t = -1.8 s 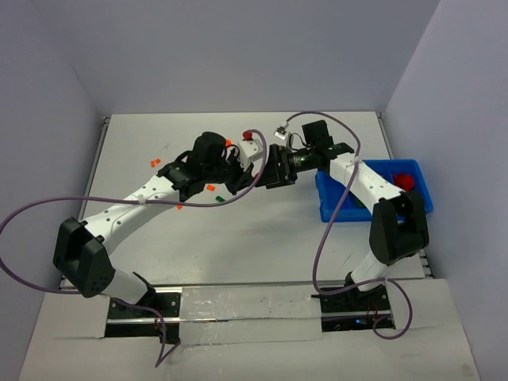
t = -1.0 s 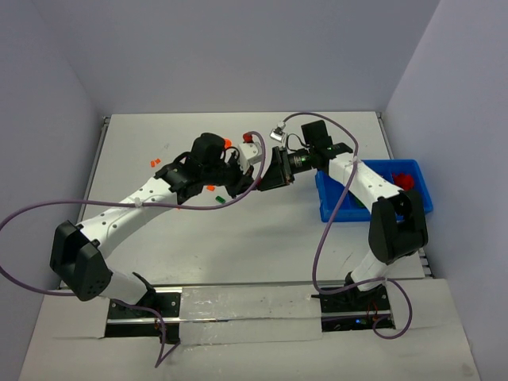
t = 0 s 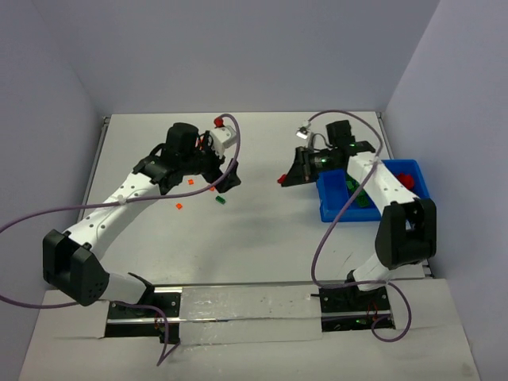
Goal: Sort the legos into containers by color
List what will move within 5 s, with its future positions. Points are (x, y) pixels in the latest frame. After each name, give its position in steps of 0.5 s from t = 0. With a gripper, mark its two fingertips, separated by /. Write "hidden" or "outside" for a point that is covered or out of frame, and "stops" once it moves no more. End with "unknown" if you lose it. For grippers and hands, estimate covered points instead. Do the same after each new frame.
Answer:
small red lego: (282, 179) hidden hidden hidden hidden hidden hidden hidden (398, 179) stops
green sloped lego: hidden hidden hidden hidden (158, 180) hidden hidden (157, 178) (162, 168) (163, 154) (164, 148)
robot's left gripper: (226, 163)/(241, 182) (216, 164)/(236, 177) (210, 165)/(230, 177) (198, 161)/(220, 171) (184, 146)/(203, 149) (145, 164)/(162, 164) (150, 183)/(161, 185) (155, 180)/(158, 180) (161, 175)/(163, 175) (162, 154)/(164, 154) (163, 151)/(165, 152)
robot's right gripper: (282, 184)/(284, 184) (386, 180)/(390, 180) (406, 194)/(411, 194) (401, 195)/(421, 195) (364, 168)/(391, 166) (328, 172)/(351, 169) (318, 173)/(340, 170) (306, 172)/(327, 168) (252, 191)/(268, 180) (220, 205)/(233, 190) (221, 202)/(226, 196)

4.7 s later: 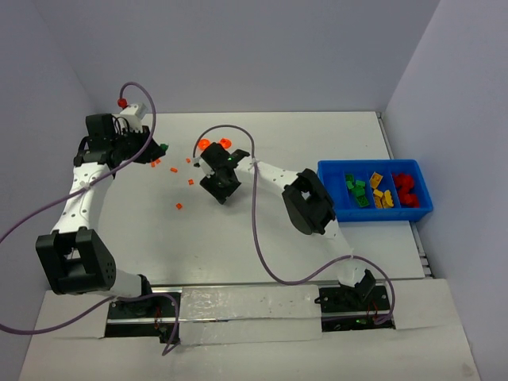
green sloped lego: (164, 148) (164, 148) (206, 149) (221, 152) (231, 160) (238, 177) (255, 201) (258, 203) hidden (296, 183) hidden
robot's left gripper: (163, 151)/(164, 152) (163, 151)/(165, 152) (203, 153)/(205, 153) (225, 156)/(226, 157) (227, 159)/(228, 160) (238, 183)/(239, 184) (252, 202)/(253, 204) (256, 206)/(257, 208) (255, 206)/(256, 208) (225, 174)/(242, 194) (214, 154)/(236, 164)
robot's right gripper: (220, 203)/(230, 193) (222, 202)/(225, 199) (286, 165)/(290, 163) (356, 181)/(360, 180) (350, 183)/(364, 181) (315, 167)/(326, 165) (264, 198)/(270, 197) (259, 200)/(264, 201) (257, 207)/(258, 207) (299, 184)/(300, 184) (360, 172)/(364, 171)

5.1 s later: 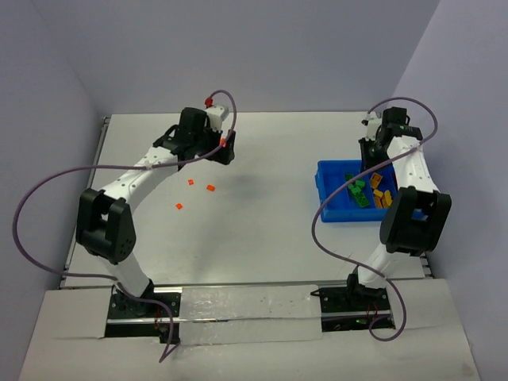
round orange lego: hidden (204, 144) (204, 144) (204, 144) (207, 146) (200, 128) (199, 134) (197, 143) (198, 155) (206, 159) (209, 159)
robot's left gripper: (211, 149)/(233, 156) (195, 131)/(213, 130) (193, 138)/(201, 137) (197, 144)/(203, 143) (204, 144)/(204, 144) (197, 126)/(197, 126) (195, 132)/(195, 132) (197, 143)/(197, 143) (194, 154)/(194, 154) (203, 157)/(203, 157) (207, 156)/(207, 156)
robot's right gripper: (363, 173)/(366, 172) (356, 178)/(369, 176) (345, 173)/(368, 170) (342, 158)/(367, 157) (313, 144)/(337, 140) (239, 131)/(255, 127) (225, 140)/(240, 142) (212, 149)/(222, 158) (212, 141)/(215, 149) (207, 147)/(214, 153) (205, 153)/(211, 156)

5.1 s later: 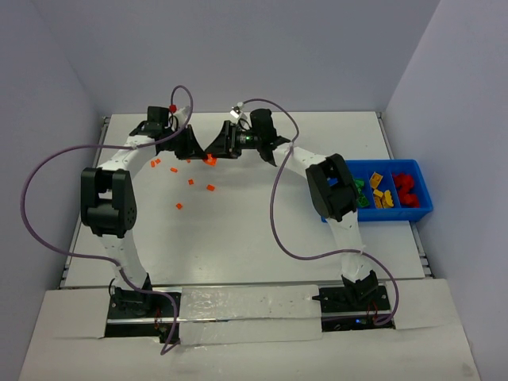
round orange lego: (210, 159) (210, 159) (212, 160) (213, 159) (213, 158) (218, 158) (280, 153) (337, 173) (335, 193) stops
robot's left gripper: (207, 157)/(207, 157) (207, 156)/(207, 156) (210, 158)/(210, 158) (210, 156)/(210, 156) (211, 154)/(211, 154) (201, 151)/(217, 148) (186, 133)/(208, 134) (198, 128)/(220, 130) (207, 128)/(226, 130) (216, 139)/(231, 141) (222, 141)/(232, 144)
robot's right gripper: (204, 153)/(211, 156) (205, 150)/(212, 154) (206, 148)/(214, 151) (210, 150)/(218, 153) (211, 156)/(214, 158) (215, 160)/(217, 161) (300, 141)/(304, 142) (338, 177)/(342, 176) (329, 193)/(344, 191) (325, 187)/(348, 185) (324, 186)/(347, 184)

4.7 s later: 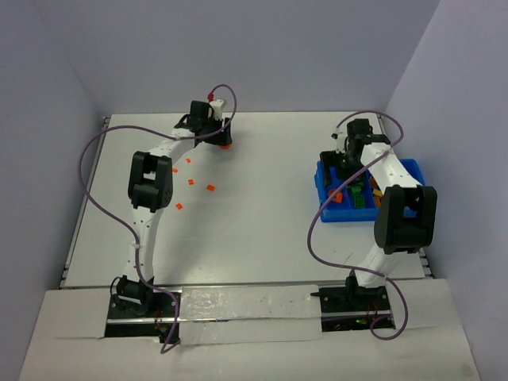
round orange lego: (225, 144) (229, 144) (230, 145) (230, 148) (242, 163) (248, 172) (249, 175) (250, 177) (271, 170) (320, 166) (332, 178)
robot's left gripper: (218, 139)/(232, 142) (227, 141)/(234, 143) (228, 145)/(234, 148) (225, 139)/(231, 143) (243, 165)/(248, 171) (245, 167)/(250, 173) (246, 169)/(250, 175) (246, 171)/(251, 178) (223, 156)/(240, 170) (200, 149)/(221, 158) (184, 148)/(206, 154)
robot's right gripper: (324, 187)/(347, 184) (324, 186)/(348, 184) (328, 182)/(352, 179) (324, 160)/(349, 159) (259, 167)/(270, 170) (250, 172)/(253, 179) (248, 170)/(249, 177) (248, 173)/(248, 174) (262, 174)/(262, 174) (320, 161)/(320, 161) (329, 177)/(329, 177)

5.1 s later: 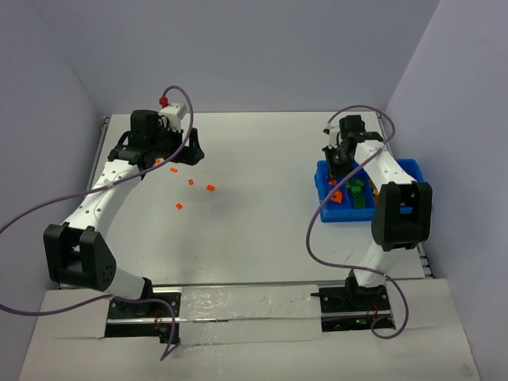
round orange lego: (333, 180) (327, 185) (324, 187) (324, 187) (324, 187) (324, 187) hidden hidden hidden hidden hidden
small orange lego brick: (210, 187) (210, 187) hidden (210, 187) (212, 188) (214, 190) (222, 184) (231, 178) (237, 174) (237, 174) hidden
robot's left gripper: (181, 149)/(203, 155) (173, 159)/(193, 164) (190, 182)/(203, 187) (201, 184)/(216, 190) (205, 184)/(216, 188) (214, 188)/(218, 189) (231, 164)/(235, 165) (237, 176)/(239, 172) (239, 174)/(239, 170) (238, 175)/(239, 170) (190, 150)/(202, 137)
robot's right gripper: (329, 179)/(330, 179) (322, 182)/(341, 178) (309, 171)/(332, 167) (308, 169)/(331, 166) (306, 169)/(329, 167) (299, 169)/(321, 167) (276, 174)/(294, 172) (248, 174)/(264, 164) (234, 177)/(244, 170) (235, 177)/(238, 175) (289, 165)/(293, 163)

